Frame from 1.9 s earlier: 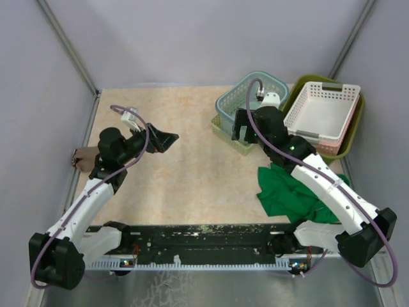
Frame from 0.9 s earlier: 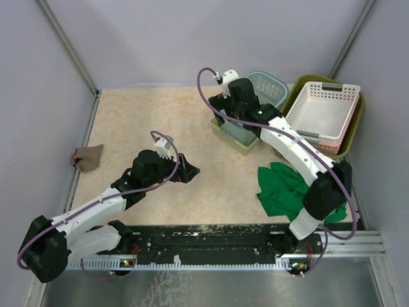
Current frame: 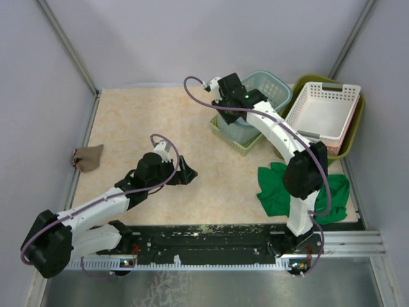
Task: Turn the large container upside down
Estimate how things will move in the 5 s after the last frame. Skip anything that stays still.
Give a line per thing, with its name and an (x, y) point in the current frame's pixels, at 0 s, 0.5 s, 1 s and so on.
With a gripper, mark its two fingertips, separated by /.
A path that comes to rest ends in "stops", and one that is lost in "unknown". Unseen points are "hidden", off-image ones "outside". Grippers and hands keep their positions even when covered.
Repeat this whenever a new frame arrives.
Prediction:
teal perforated deep basket: (253, 106) (224, 93) (184, 114) (170, 139) (180, 145) (188, 148) (190, 156) (191, 162) (190, 172) (189, 177) (189, 177)
robot's left gripper: (180, 173)/(197, 173) (149, 141)/(166, 135) (105, 143)/(117, 125) (107, 144)/(119, 126) (115, 141)/(126, 125) (120, 142)/(130, 126) (125, 140)/(134, 125) (125, 139)/(135, 125) (127, 137)/(137, 124) (145, 122)/(161, 116) (195, 133)/(214, 143)
robot's right gripper: (226, 119)/(229, 117) (221, 87)/(225, 85) (182, 119)/(183, 119) (184, 137)/(183, 138) (204, 134)/(203, 136) (217, 144)/(216, 146) (222, 151)/(221, 153) (226, 151)/(220, 165) (222, 159)/(228, 177) (232, 169)/(241, 187) (229, 173)/(242, 176)

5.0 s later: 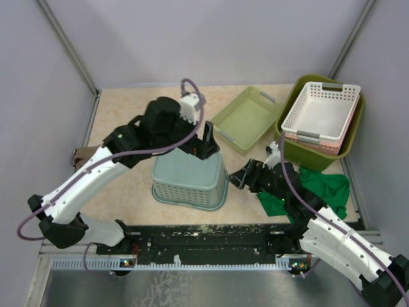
teal perforated deep basket: (189, 177) (189, 177) (172, 163) (141, 137) (139, 136) (136, 124) (131, 109) stops
light green shallow basket: (247, 120) (247, 120) (247, 120) (247, 120) (247, 120) (247, 120) (247, 120) (244, 121) (219, 112) (183, 106) (168, 128)
robot's left gripper: (197, 136)/(217, 146) (160, 127)/(184, 128) (137, 131)/(159, 124) (133, 133)/(155, 125) (147, 155)/(168, 150) (151, 130)/(171, 127) (160, 106)/(178, 104) (149, 120)/(169, 117) (129, 109)/(150, 103) (110, 99)/(133, 91) (110, 103)/(133, 94)
robot's right gripper: (227, 176)/(240, 178) (215, 202)/(225, 196) (188, 179)/(201, 174) (172, 125)/(184, 126) (221, 122)/(241, 121) (232, 144)/(253, 140) (221, 139)/(237, 132) (222, 140)/(223, 140) (200, 120)/(202, 119) (184, 112)/(185, 112) (179, 117)/(179, 118)

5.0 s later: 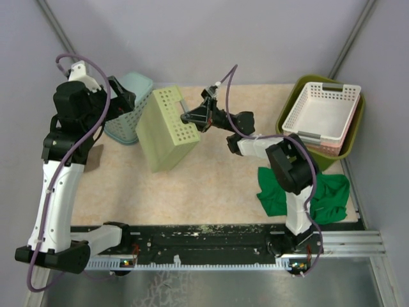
light green shallow basket: (167, 129) (177, 142) (183, 143) (183, 140) (187, 148) (187, 148) (187, 148) (186, 129) (191, 105) stops
robot's left gripper: (110, 103)/(133, 94) (117, 104)/(139, 98) (127, 112)/(148, 108) (132, 118)/(153, 114) (136, 121)/(156, 119) (171, 163)/(191, 170) (171, 178)/(193, 179) (182, 149)/(200, 145) (192, 117)/(210, 115) (185, 136)/(203, 138) (200, 158)/(217, 162)
robot's right gripper: (180, 118)/(179, 119) (196, 121)/(195, 124) (203, 125)/(204, 136) (202, 115)/(212, 124) (222, 131)/(238, 135) (235, 142)/(254, 141) (245, 141)/(265, 141) (265, 132)/(292, 136) (277, 134)/(305, 140) (287, 124)/(312, 131) (293, 107)/(305, 112)

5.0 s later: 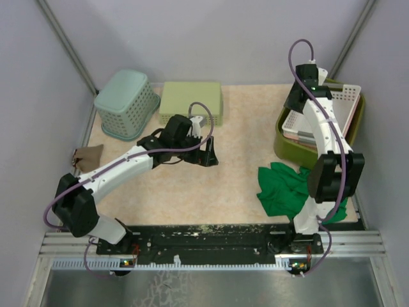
white shallow basket: (321, 114) (323, 114) (325, 101) (320, 86) (267, 97) (198, 130) (174, 146) (187, 162) (178, 163) (149, 183) (148, 182)
pink shallow basket: (320, 124) (321, 123) (314, 113) stops
robot's left gripper: (200, 158)/(217, 162) (195, 159)/(213, 164) (192, 158)/(210, 163) (169, 144)/(187, 144) (150, 141)/(168, 135) (127, 140)/(144, 126) (125, 138)/(140, 124) (127, 133)/(143, 122) (133, 134)/(149, 125) (136, 137)/(152, 128) (159, 170)/(179, 164)
robot's right gripper: (292, 107)/(304, 112) (295, 112)/(297, 113) (312, 94)/(313, 94) (311, 76)/(312, 76) (242, 73)/(243, 73) (188, 125)/(188, 125) (179, 135)/(179, 135) (200, 147)/(200, 148) (210, 140)/(221, 150) (213, 151)/(231, 153) (212, 155)/(232, 154)

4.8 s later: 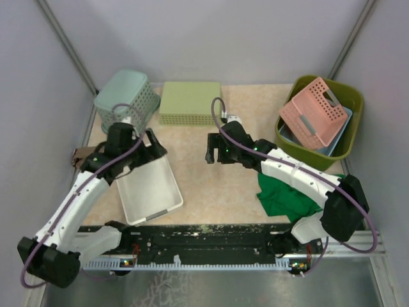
white shallow basket: (148, 184) (147, 178) (206, 164) (225, 171) (222, 178) (218, 180) (208, 180) (178, 182) (170, 182) (142, 184) (128, 185)
robot's left gripper: (146, 159)/(165, 151) (170, 174)/(172, 173) (214, 151)/(214, 151) (227, 161)/(227, 161) (203, 161)/(204, 159) (178, 162)/(192, 155) (158, 150)/(175, 147) (141, 147)/(161, 142) (143, 148)/(162, 142) (145, 146)/(165, 141) (178, 171)/(197, 171)
robot's right gripper: (207, 157)/(226, 156) (234, 142)/(256, 143) (261, 133)/(286, 136) (267, 117)/(294, 122) (259, 134)/(285, 137) (246, 162)/(269, 165) (233, 176)/(250, 182) (194, 174)/(211, 174) (193, 168)/(210, 172) (194, 153)/(210, 154) (290, 97)/(317, 106)

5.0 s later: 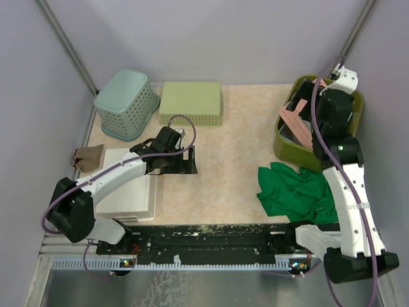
pink shallow basket: (314, 114) (314, 114) (313, 115) (314, 111) (318, 75) (237, 126) (188, 148) (178, 158) (184, 162) (195, 167) (205, 172)
robot's left gripper: (176, 171)/(196, 171) (152, 167)/(172, 163) (174, 161)/(194, 163) (174, 165)/(194, 166) (170, 159)/(190, 160) (138, 143)/(159, 136) (128, 144)/(149, 134) (128, 144)/(148, 135) (129, 145)/(149, 136) (138, 143)/(158, 136) (148, 144)/(167, 139)
robot's right gripper: (294, 95)/(321, 105) (287, 110)/(312, 116) (289, 95)/(309, 102) (297, 101)/(298, 101) (314, 71)/(315, 72) (219, 128)/(220, 128) (187, 153)/(187, 153) (179, 148)/(179, 148) (198, 154)/(198, 155) (210, 154)/(217, 166) (236, 172)/(254, 178)

